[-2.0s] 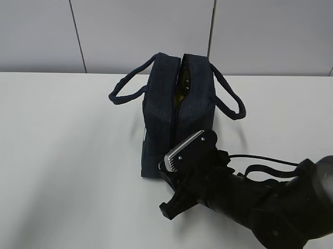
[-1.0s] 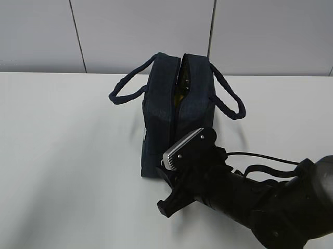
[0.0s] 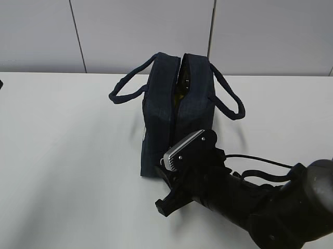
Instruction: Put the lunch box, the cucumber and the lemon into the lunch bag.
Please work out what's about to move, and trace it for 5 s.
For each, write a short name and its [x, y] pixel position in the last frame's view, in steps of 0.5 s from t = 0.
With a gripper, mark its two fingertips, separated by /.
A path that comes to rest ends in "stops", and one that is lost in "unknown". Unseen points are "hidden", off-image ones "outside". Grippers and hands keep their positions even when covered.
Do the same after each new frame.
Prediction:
robot's left gripper: outside outside outside/[4, 87] outside/[5, 86] outside/[7, 86] outside/[13, 84] outside/[12, 84] [4, 91]/[18, 89] [15, 99]/[29, 98] [50, 114]/[63, 117] [77, 122]/[91, 126]
robot's right gripper: [160, 169]/[169, 161] [161, 167]/[171, 159] [162, 167]/[170, 161] [164, 167]/[169, 163] [167, 166]/[167, 166] [170, 166]/[170, 166] [174, 164]/[174, 164] [175, 153]/[175, 153] [175, 138]/[175, 138] [178, 128]/[178, 128] [176, 110]/[176, 110]

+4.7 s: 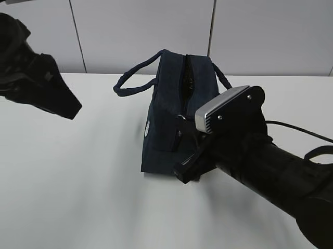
navy lunch bag: [181, 112] [176, 112] [173, 112] [174, 112] [175, 112] [175, 112] [175, 111] [175, 111] [177, 110] stops
robot's left gripper: [64, 105]/[78, 108] [86, 118]/[98, 123] [114, 126]/[126, 134] [121, 128]/[135, 136] [123, 124]/[137, 131] [123, 124]/[145, 133] [135, 126]/[157, 136] [148, 127]/[156, 131] [155, 131]/[156, 131] [160, 133]/[161, 133] [160, 132]/[160, 132]
robot's right gripper: [181, 122]/[181, 122] [172, 105]/[172, 105] [163, 91]/[163, 91] [169, 90]/[169, 90] [176, 88]/[176, 88] [176, 89]/[176, 89] [176, 90]/[176, 90] [176, 90]/[176, 90] [185, 78]/[185, 78] [181, 66]/[181, 66] [182, 66]/[182, 66]

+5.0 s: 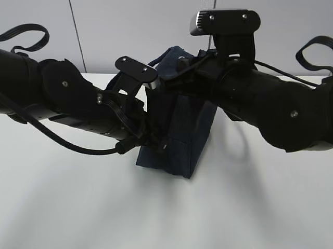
navy lunch bag: [180, 110] [179, 112] [178, 113] [177, 114] [177, 115] [176, 116] [177, 117] [178, 118] stops
robot's left gripper: [160, 132]/[161, 133] [157, 133]/[157, 133] [151, 139]/[152, 139] [151, 138]/[152, 139] [151, 139]/[152, 139] [152, 142]/[152, 143] [152, 143]/[152, 143] [153, 145]/[156, 146] [137, 115]/[154, 115] [131, 60]/[147, 54] [149, 72]/[164, 67]
robot's right gripper: [182, 66]/[182, 66] [191, 62]/[191, 62] [199, 48]/[199, 48] [203, 39]/[203, 39] [200, 39]/[200, 39] [194, 39]/[194, 39] [197, 44]/[197, 44] [194, 44]/[194, 44] stops

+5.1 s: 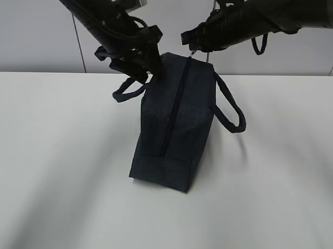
navy lunch bag: [176, 120] [173, 120] [172, 120] [172, 121] [173, 122] [174, 122] [174, 122] [174, 121] [173, 121] [169, 121] [170, 121]
robot's left gripper: [152, 77]/[167, 73] [163, 84]/[164, 83] [163, 84]/[163, 84] [169, 87]/[170, 87] [173, 87]/[173, 87] [170, 89]/[170, 89] [164, 90]/[177, 87] [158, 62]/[173, 57] [163, 72]/[176, 69] [170, 77]/[171, 76] [172, 77]/[172, 77]
robot's right gripper: [193, 46]/[193, 46] [193, 46]/[193, 46] [193, 49]/[193, 49] [190, 48]/[190, 48] [192, 58]/[192, 58] [191, 63]/[191, 63] [185, 51]/[185, 51] [183, 49]/[183, 49] [183, 49]/[183, 49] [183, 49]/[183, 49] [185, 61]/[185, 61]

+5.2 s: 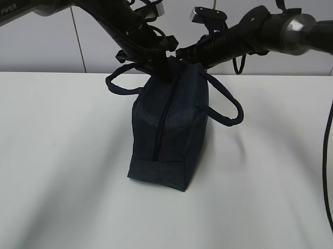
robot's left gripper: [173, 77]/[173, 77] [173, 78]/[173, 78] [172, 78]/[172, 78] [173, 79]/[173, 79] [172, 79]/[172, 79] [173, 80]/[173, 80] [172, 80]/[172, 80] [158, 81]/[170, 80] [147, 44]/[163, 41] [110, 28]/[128, 26] outside
robot's right gripper: [185, 66]/[185, 66] [187, 75]/[187, 75] [185, 81]/[185, 81] [185, 84]/[185, 84] [184, 85]/[184, 85] [179, 74]/[188, 77] [191, 58]/[206, 58] [216, 33]/[232, 31] [235, 8]/[254, 6] outside outside

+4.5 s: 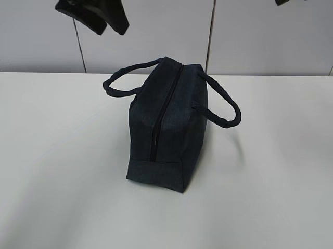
robot's left gripper: [108, 25]/[126, 23] outside outside outside outside stops

